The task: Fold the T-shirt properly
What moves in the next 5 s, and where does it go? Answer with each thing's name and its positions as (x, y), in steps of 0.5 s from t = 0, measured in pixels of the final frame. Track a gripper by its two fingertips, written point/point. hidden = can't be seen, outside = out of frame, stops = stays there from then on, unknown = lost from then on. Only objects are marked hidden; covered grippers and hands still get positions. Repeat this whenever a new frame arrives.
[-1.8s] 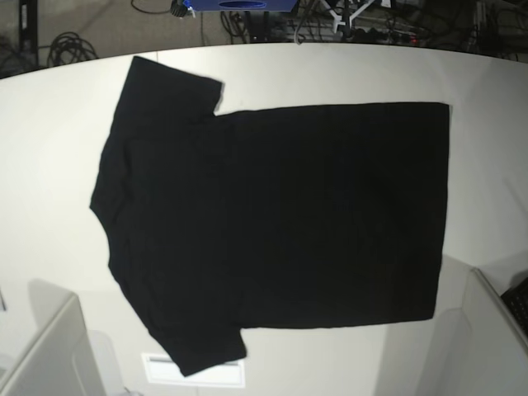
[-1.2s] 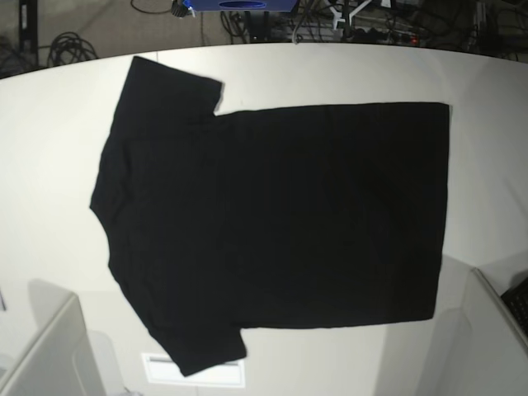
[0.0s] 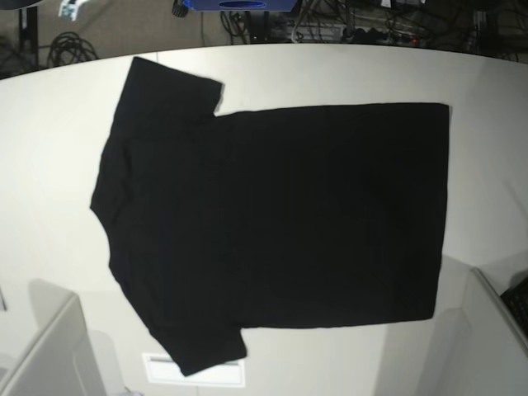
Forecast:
robot's left gripper: outside (392, 31)/(392, 31) (458, 82)/(458, 82) (461, 91)/(431, 101) (453, 89)/(429, 102) (488, 90)/(466, 104) (505, 83)/(484, 99) (498, 87)/(472, 98) (495, 83)/(470, 94) (490, 81)/(463, 90) (473, 98)/(447, 109)
robot's right gripper: outside (69, 98)/(69, 98) (73, 132)/(48, 119) (110, 144)/(90, 130) (121, 153)/(104, 139) (121, 142)/(106, 130) (116, 113)/(100, 103) (134, 115)/(118, 105) (152, 106)/(137, 99) (148, 111)/(136, 104) (140, 104)/(139, 104)

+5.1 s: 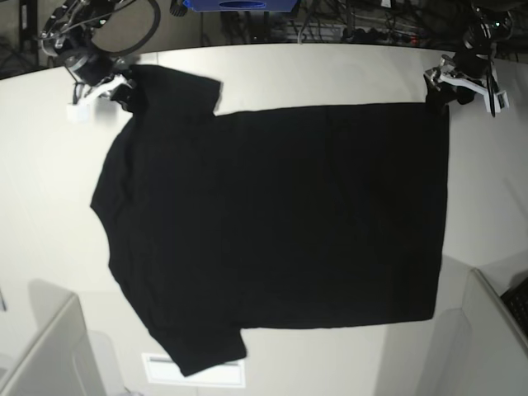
black T-shirt: (265, 214) (263, 211) (261, 205) (256, 188) (249, 175) (247, 184) (248, 194) (250, 204) stops
robot's left gripper: (462, 106)/(436, 116) (445, 119)/(421, 131) (429, 120)/(425, 122) (429, 99)/(429, 99) (427, 106)/(427, 106) (437, 139)/(437, 140) (442, 158)/(441, 158) (430, 173)/(430, 173) (414, 183)/(414, 183) (415, 183)/(414, 183) (431, 183)/(412, 192)
robot's right gripper: (140, 104)/(139, 104) (140, 104)/(139, 104) (137, 102)/(137, 102) (121, 79)/(121, 78) (103, 73)/(102, 73) (94, 119)/(93, 119) (103, 167)/(102, 167) (112, 172)/(111, 172) (113, 184)/(113, 184) (110, 187)/(109, 187) (116, 193)/(99, 188)

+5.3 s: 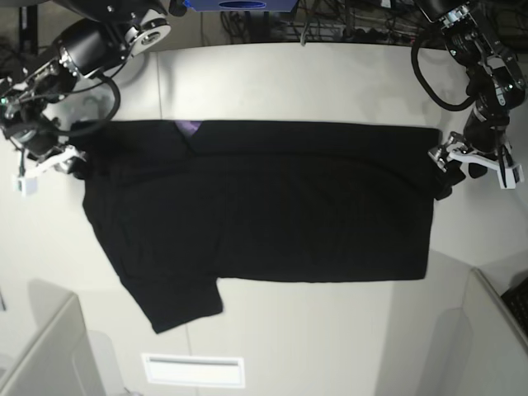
black T-shirt: (248, 206) (248, 206) (248, 206) (248, 206) (248, 206) (248, 206) (248, 206) (248, 206) (248, 206) (250, 201) (252, 182)
robot's left gripper: (472, 179)/(438, 198) (475, 122)/(453, 144) (471, 107)/(442, 123) (476, 117)/(444, 130) (476, 117)/(443, 131) (476, 118)/(443, 132) (467, 125)/(439, 142) (446, 137)/(427, 152) (431, 145)/(419, 155) (424, 144)/(423, 145) (433, 114)/(432, 114)
robot's right gripper: (84, 182)/(68, 174) (76, 111)/(64, 100) (88, 125)/(79, 112) (95, 117)/(92, 112) (91, 117)/(85, 107) (81, 136)/(75, 119) (79, 147)/(76, 129) (79, 146)/(77, 128) (81, 145)/(78, 130) (85, 135)/(85, 134) (80, 108)/(80, 108)

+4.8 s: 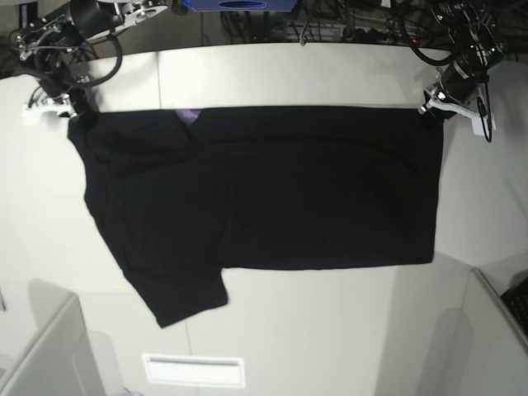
black T-shirt: (252, 194) (252, 164) (252, 158) (252, 153) stops
robot's left gripper: (430, 129)/(429, 129) (433, 100)/(432, 101) (433, 87)/(431, 88) (434, 87)/(430, 89) (485, 75)/(459, 95) (510, 118)/(488, 129) (481, 137)/(481, 137) (480, 136)/(479, 137) (480, 137)/(480, 137) (480, 137)/(480, 138) (485, 150)/(485, 150)
robot's right gripper: (84, 128)/(84, 127) (81, 96)/(81, 95) (81, 89)/(80, 89) (85, 94)/(80, 85) (57, 94)/(51, 79) (50, 219)/(39, 207) (107, 252)/(95, 239) (125, 264)/(109, 254) (135, 261)/(117, 255) (142, 262)/(127, 257) (134, 257)/(133, 257)

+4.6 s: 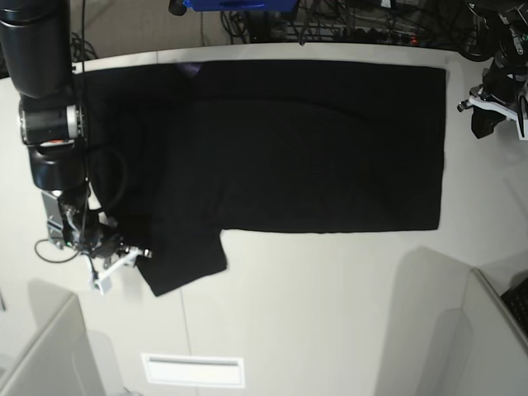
black T-shirt: (252, 153) (252, 153) (252, 153) (252, 153) (252, 153) (252, 153) (252, 154) (251, 156) (251, 153) (251, 134) (250, 124)
robot's left gripper: (480, 137)/(480, 138) (490, 160)/(488, 161) (477, 222)/(445, 234) (450, 228)/(416, 235) (441, 235)/(416, 242) (430, 234)/(415, 237) (419, 236)/(418, 236) (437, 221)/(436, 221) (447, 206)/(446, 206) (435, 181)/(434, 181) (444, 160)/(443, 160)
robot's right gripper: (142, 262)/(129, 257) (132, 257)/(131, 257) (136, 263)/(135, 263) (136, 263)/(135, 263) (134, 263)/(133, 263) (134, 263)/(134, 263) (134, 264)/(133, 263) (129, 273)/(129, 273) (125, 262)/(124, 262) (121, 224)/(120, 224) (105, 195)/(104, 195)

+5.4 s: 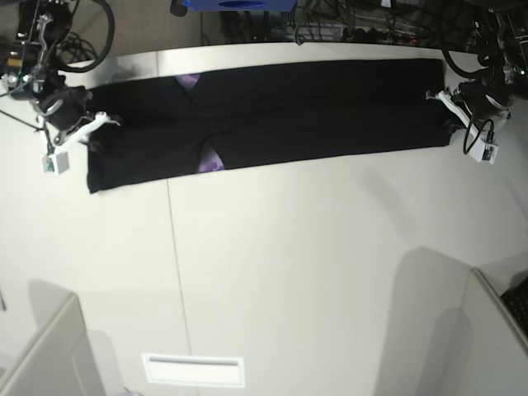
black T-shirt: (257, 118) (258, 117) (259, 115) (258, 115) (258, 116) (254, 122) (254, 133) (255, 133) (258, 132) (261, 132) (264, 139)
robot's left gripper: (440, 132)/(439, 132) (439, 123)/(438, 122) (437, 118)/(436, 118) (459, 115)/(422, 106) (426, 131)/(426, 131) (400, 138)/(400, 138) (402, 162)/(402, 162) (479, 140)/(469, 139) (437, 149)/(404, 146) (415, 144)/(413, 145) (429, 164)/(427, 164)
robot's right gripper: (101, 157)/(100, 157) (99, 148)/(98, 147) (100, 136)/(99, 136) (107, 128)/(92, 124) (101, 175)/(101, 175) (97, 166)/(97, 166) (92, 174)/(91, 173) (88, 194)/(88, 194) (97, 192)/(97, 191) (98, 189)/(98, 189) (100, 184)/(99, 184)

